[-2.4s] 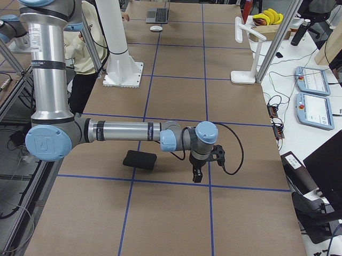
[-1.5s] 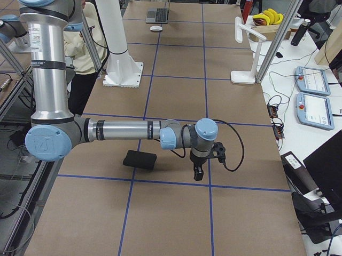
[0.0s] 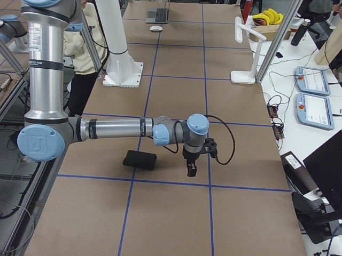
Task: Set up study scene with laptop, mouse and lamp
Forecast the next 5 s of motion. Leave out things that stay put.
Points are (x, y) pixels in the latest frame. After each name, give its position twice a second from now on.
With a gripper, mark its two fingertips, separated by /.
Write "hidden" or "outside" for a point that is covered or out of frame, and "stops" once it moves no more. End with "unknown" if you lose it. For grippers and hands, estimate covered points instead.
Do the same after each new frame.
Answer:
grey laptop: (159, 15) (159, 15) (159, 15) (159, 15) (163, 14) (167, 13) (172, 13) (178, 13) (185, 12) (191, 21) (198, 30)
robot's left gripper: outside outside outside outside outside outside outside outside outside outside (208, 1)/(209, 1)
robot's right gripper: (186, 159)/(190, 175) (186, 159)/(189, 175) (186, 157)/(189, 174) (186, 156)/(189, 173) (185, 156)/(188, 172) (185, 156)/(188, 172) (184, 157)/(188, 173) (181, 158)/(185, 174) (178, 159)/(181, 176) (173, 162)/(175, 179) (172, 162)/(174, 179)

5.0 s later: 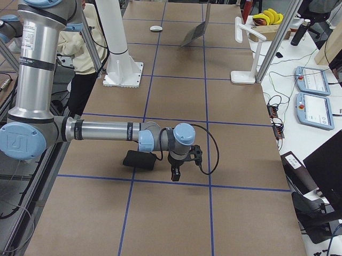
grey laptop: (198, 30) (197, 42) (197, 53) (199, 61) (205, 67) (210, 69) (214, 71) stops
robot's left gripper: (208, 1)/(209, 1) (211, 13)/(212, 13) (210, 28)/(211, 28) (212, 40)/(213, 40) (218, 47)/(218, 47) (223, 52)/(224, 52) (226, 54)/(227, 53) (226, 52)/(228, 51) (218, 44)/(229, 40) (208, 36)/(219, 32) (206, 23)/(216, 21)
robot's right gripper: (172, 162)/(174, 179) (171, 163)/(172, 180) (168, 165)/(169, 182) (166, 167)/(166, 184) (165, 168)/(166, 186) (165, 169)/(165, 186) (165, 170)/(165, 187) (165, 170)/(165, 187) (169, 167)/(170, 184) (177, 159)/(175, 175) (173, 157)/(170, 173)

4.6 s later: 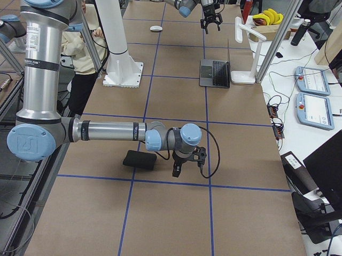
black mouse pad: (140, 160) (140, 160) (140, 160) (140, 160) (140, 160) (140, 160) (140, 160) (140, 160) (141, 159) (143, 157) (153, 150)
robot's left gripper: (207, 34)/(218, 31) (206, 21)/(215, 19) (202, 17)/(210, 15) (201, 15)/(208, 14) (201, 15)/(207, 13) (200, 15)/(207, 13) (200, 15)/(207, 13) (200, 15)/(207, 13) (200, 15)/(207, 13) (200, 14)/(207, 13) (201, 12)/(207, 10)
robot's right gripper: (177, 158)/(175, 174) (170, 157)/(168, 173) (158, 155)/(156, 170) (151, 152)/(149, 167) (147, 156)/(145, 171) (146, 157)/(143, 172) (146, 156)/(143, 171) (145, 156)/(143, 171) (144, 160)/(142, 168) (145, 163)/(145, 163) (153, 154)/(153, 154)

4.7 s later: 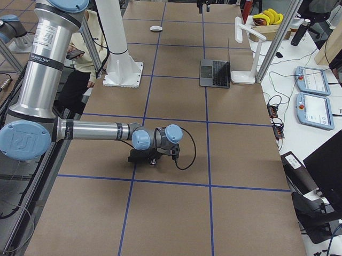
black mouse pad: (144, 156) (161, 145) (178, 131) (189, 116) (196, 101) (202, 86) (206, 84) (209, 83) (212, 84) (210, 92) (207, 100)
robot's left gripper: (200, 14)/(207, 12) (202, 9)/(207, 8) (204, 5)/(208, 4) (207, 2)/(210, 3) (202, 5)/(202, 8) (198, 5)/(196, 9) (196, 5)/(195, 9) (196, 5)/(195, 9) (196, 5)/(195, 8) (196, 4)/(195, 8) (192, 3)/(193, 6)
robot's right gripper: (148, 159)/(148, 159) (161, 146)/(161, 147) (183, 126)/(183, 126) (199, 106)/(199, 106) (204, 91)/(204, 91) (205, 79)/(205, 79) (209, 72)/(209, 72) (212, 72)/(212, 72) (214, 72)/(214, 75) (214, 69)/(213, 77) (203, 86)/(204, 95)

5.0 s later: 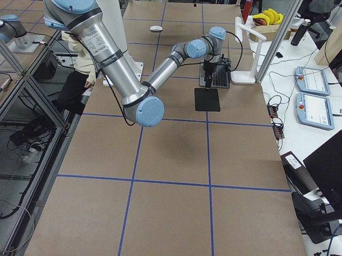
robot's left gripper: (192, 3)/(193, 6) (183, 3)/(185, 6) (176, 7)/(179, 10) (173, 14)/(175, 18) (169, 19)/(171, 23) (166, 22)/(167, 26) (163, 24)/(163, 28) (161, 25)/(161, 30) (159, 26)/(158, 31) stops
robot's right gripper: (203, 86)/(204, 95) (193, 99)/(195, 109) (184, 109)/(186, 120) (180, 117)/(184, 128) (179, 120)/(183, 132) stops

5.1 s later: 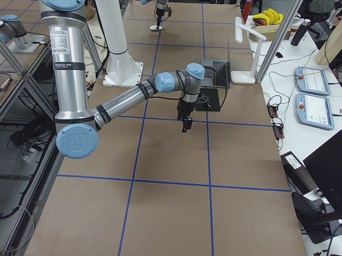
white computer mouse: (156, 28) (156, 28) (159, 30) (166, 35) (173, 39) (181, 43) (188, 48) (195, 61) (201, 73) (206, 82) (210, 88)
robot's left gripper: (157, 26)/(157, 30) (157, 27)/(157, 30) (158, 27)/(157, 30) (162, 32)/(161, 34) (173, 38)/(173, 39) (183, 42)/(183, 43) (191, 46)/(192, 47) (195, 60)/(197, 61) (201, 73)/(203, 75) (207, 78)/(209, 81) (207, 78)/(210, 82)

